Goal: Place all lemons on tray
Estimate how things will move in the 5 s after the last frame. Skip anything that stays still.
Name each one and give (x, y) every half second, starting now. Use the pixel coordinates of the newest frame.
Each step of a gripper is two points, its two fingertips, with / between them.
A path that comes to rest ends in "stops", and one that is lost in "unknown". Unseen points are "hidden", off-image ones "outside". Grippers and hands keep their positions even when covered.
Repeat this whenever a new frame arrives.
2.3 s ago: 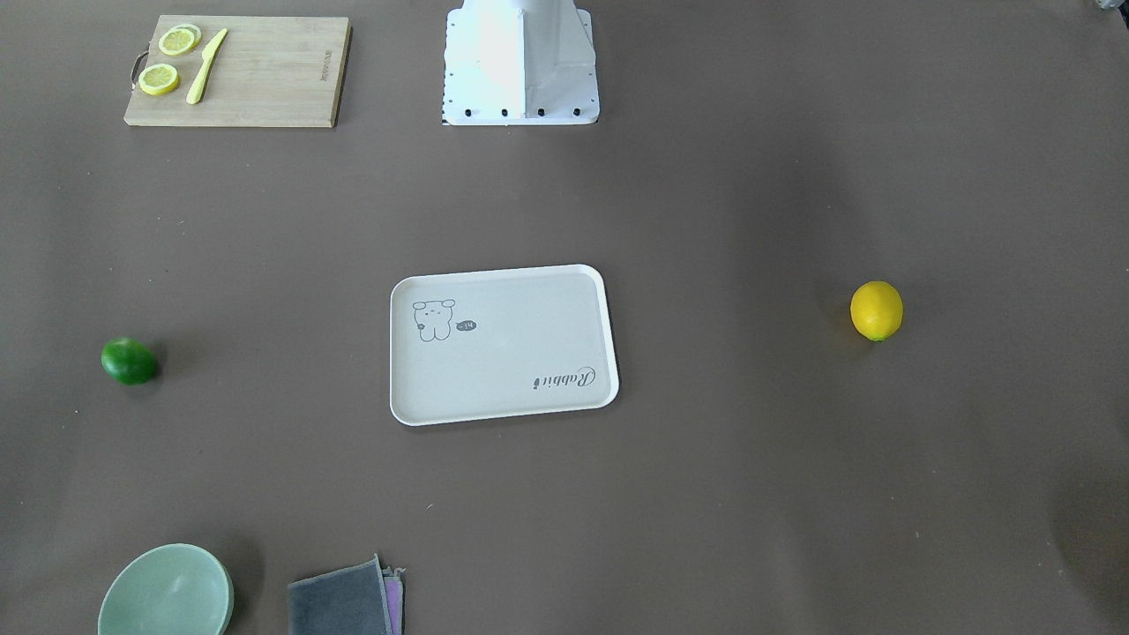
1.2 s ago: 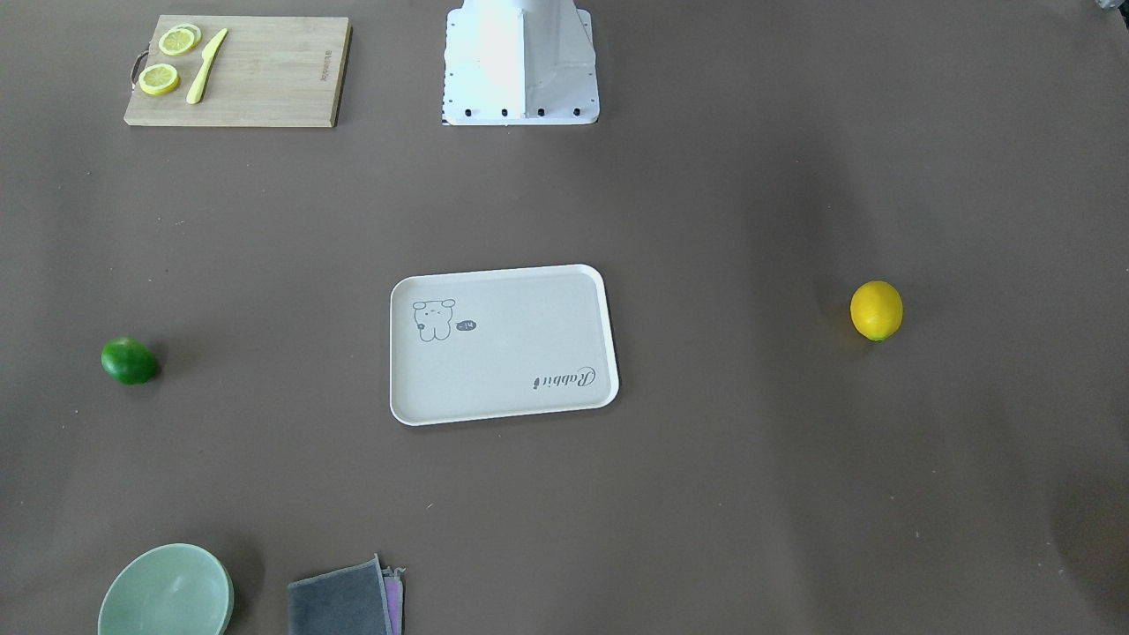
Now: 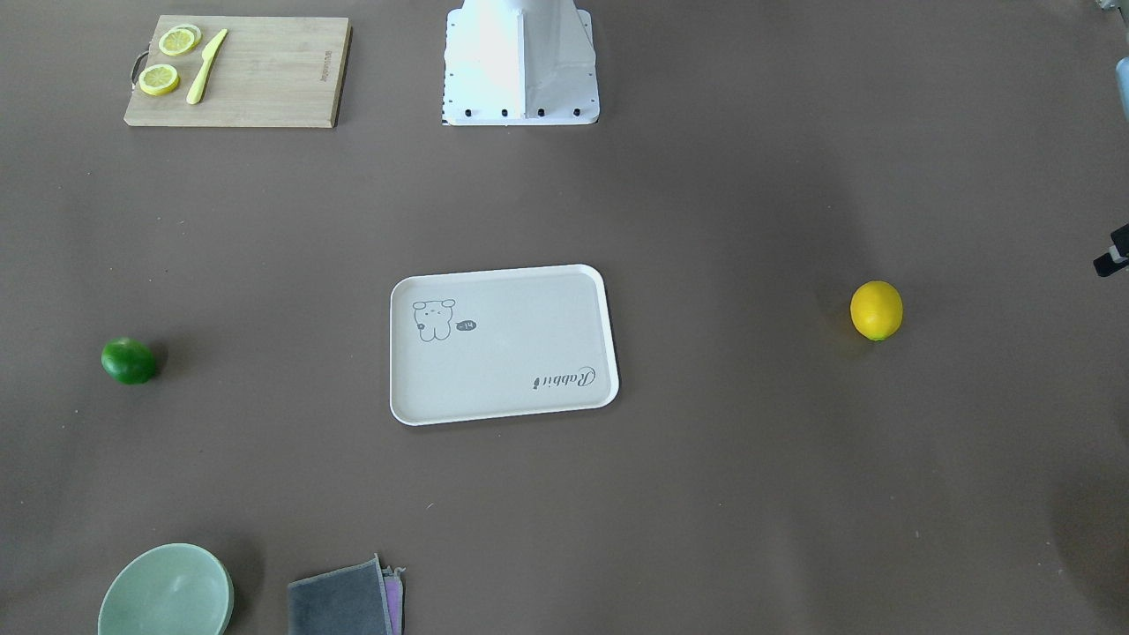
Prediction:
yellow lemon: (877, 310) (877, 310) (877, 310) (877, 310) (876, 310) (875, 310) (830, 314) (777, 317) (676, 305) (622, 299) (603, 298)
robot's left gripper: outside/(1070, 278) (1021, 307)/(954, 296) (972, 305)/(907, 293) (928, 302)/(867, 290) (911, 304)/(851, 291) (897, 307)/(842, 294) (871, 307)/(831, 298) (782, 306)/(742, 305) (667, 294)/(628, 297) (597, 284)/(559, 288) (595, 289)/(541, 296)
robot's right gripper: outside (74, 264)/outside (136, 301)/(65, 310) (148, 309)/(78, 317) (147, 309)/(78, 316) (146, 309)/(76, 316) (146, 309)/(77, 316) (147, 308)/(78, 316) (145, 315)/(75, 322) (146, 347)/(76, 355) (146, 357)/(76, 365)

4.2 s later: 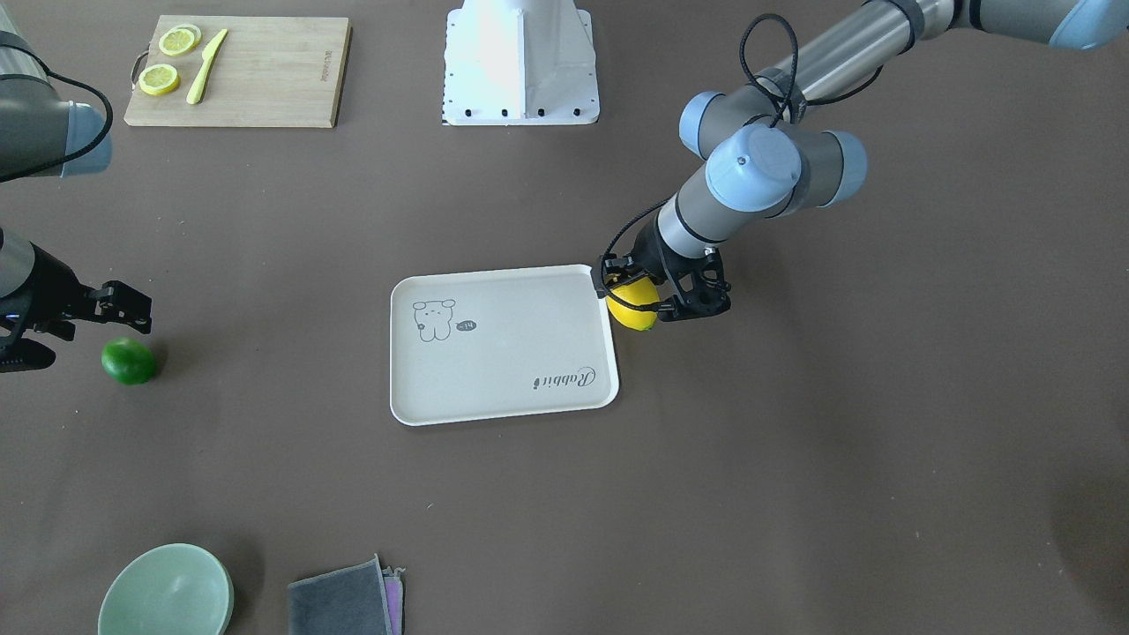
yellow lemon: (633, 300) (614, 299) (595, 298) (577, 296) stops
green lemon: (129, 360) (129, 360) (129, 360) (129, 360) (130, 360) (132, 360) (134, 360) (136, 360) (167, 350) (203, 340) (308, 330)
robot's left gripper: (634, 288)/(596, 291) (585, 286)/(546, 290) (615, 299)/(560, 305) (772, 342)/(716, 342) (861, 360)/(804, 354) stops
robot's right gripper: (146, 328)/(75, 335) (145, 354)/(76, 361) (146, 357)/(77, 365) (147, 357)/(77, 366) (151, 355)/(84, 371) (159, 362)/(100, 384) (165, 358)/(108, 381) (164, 356)/(114, 376) (157, 352)/(118, 366) (229, 340)/(188, 347) (371, 327)/(332, 329)

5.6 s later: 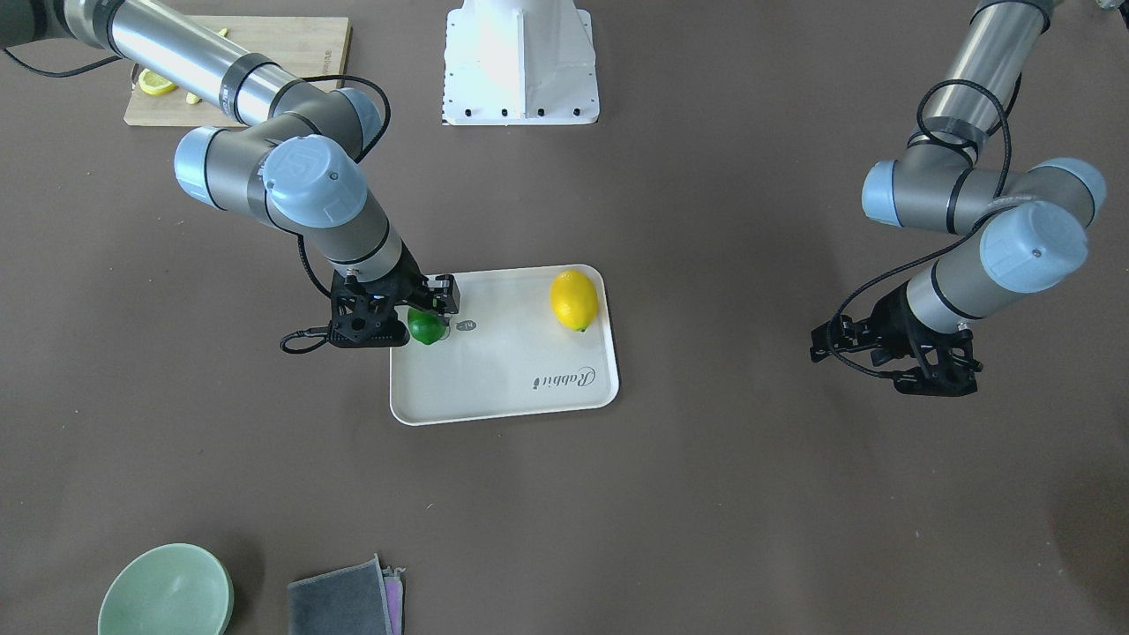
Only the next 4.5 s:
robot's left gripper: (870, 362)/(814, 357) (884, 366)/(827, 361) (1003, 377)/(941, 369) outside/(1106, 342) outside outside outside outside stops
robot's right gripper: (443, 323)/(397, 324) (421, 334)/(357, 331) (291, 362)/(218, 362) (100, 354)/(15, 360) outside outside outside outside outside outside

